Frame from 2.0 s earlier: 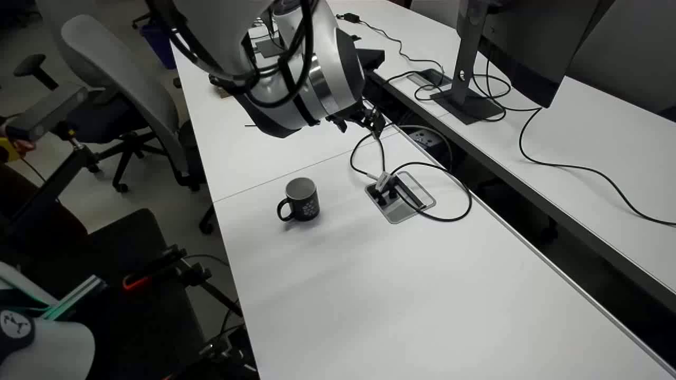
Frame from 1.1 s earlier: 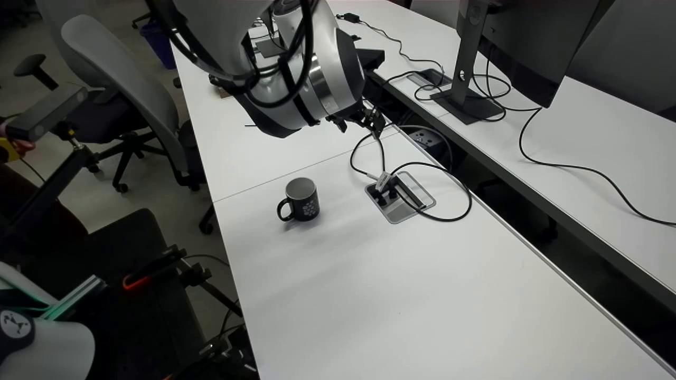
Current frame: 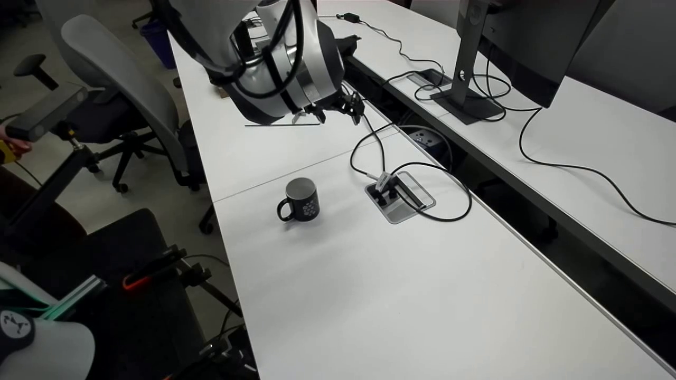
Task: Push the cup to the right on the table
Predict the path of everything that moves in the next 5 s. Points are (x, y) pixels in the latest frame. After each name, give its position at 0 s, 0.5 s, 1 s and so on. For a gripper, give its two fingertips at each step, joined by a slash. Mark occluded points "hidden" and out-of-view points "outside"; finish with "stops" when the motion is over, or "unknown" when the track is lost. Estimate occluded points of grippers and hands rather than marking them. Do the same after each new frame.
gripper: (326, 122)/(357, 123) (303, 127)/(328, 126) (297, 136)/(304, 136) (295, 150)/(295, 151) (287, 154)/(287, 154) (285, 156)/(285, 157) (291, 154)/(291, 154) (290, 154)/(291, 154) (285, 161)/(286, 162) (280, 166)/(280, 167) (278, 174)/(278, 174)

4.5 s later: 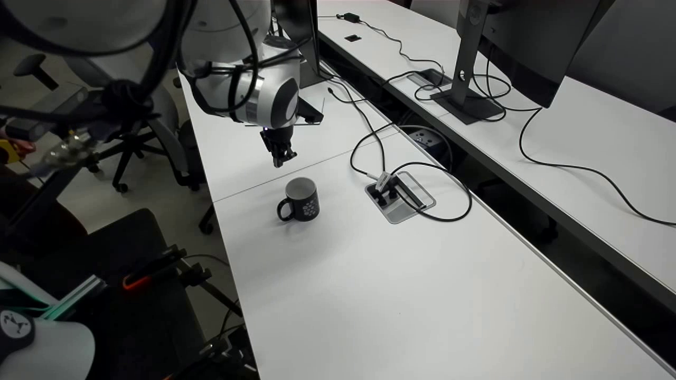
black mug: (301, 201) (301, 201) (301, 201) (301, 201) (302, 202) (304, 202) (306, 203) (310, 203) stops
gripper: (279, 167)/(280, 167) (279, 174)/(279, 175) (283, 181)/(283, 181) (286, 187)/(286, 187) (289, 186)/(289, 186) (289, 189)/(289, 189) (289, 196)/(290, 196) (293, 195)/(293, 195) (298, 190)/(298, 190) stops

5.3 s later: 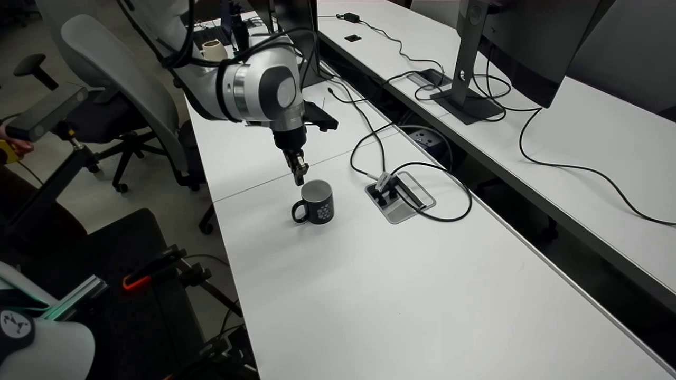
black mug: (315, 203) (315, 203) (315, 203) (315, 203) (316, 204) (317, 204) (321, 207) (324, 208) (327, 209) stops
gripper: (301, 184)/(301, 185) (300, 181)/(301, 181) (300, 183)/(300, 183) (301, 187)/(301, 187) (303, 187)/(303, 187) (305, 187)/(305, 188) (306, 194)/(306, 194) (308, 201)/(308, 201) (310, 201)/(310, 202) (312, 203)/(312, 204) (314, 210)/(314, 211)

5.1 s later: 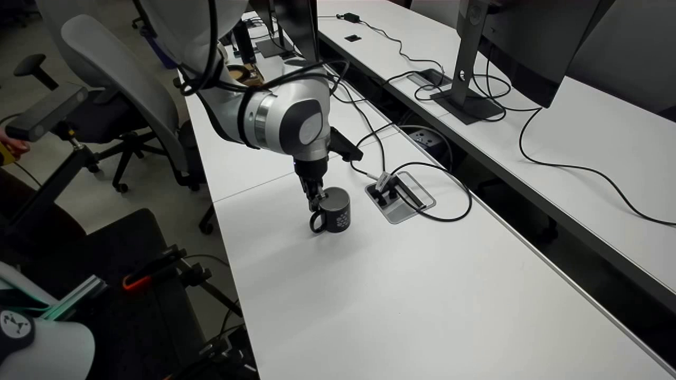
gripper: (315, 211)/(315, 211) (317, 207)/(318, 207) (298, 184)/(298, 184) (308, 192)/(308, 192) (315, 185)/(315, 185) (316, 182)/(316, 183) (308, 181)/(308, 181) (319, 191)/(319, 191) (325, 193)/(325, 193) (323, 199)/(323, 199) (327, 205)/(327, 205)

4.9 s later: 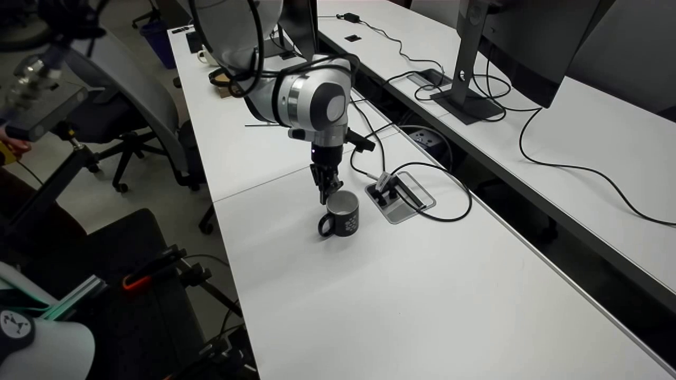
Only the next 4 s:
black mug: (341, 215) (350, 219) (357, 223) (364, 225) stops
gripper: (326, 204)/(326, 205) (334, 209)/(335, 209) (341, 215)/(341, 215) (346, 218)/(346, 218) (350, 210)/(350, 210) (351, 200)/(352, 200) (344, 168)/(344, 168) (340, 162)/(343, 166) (340, 162)/(343, 166)

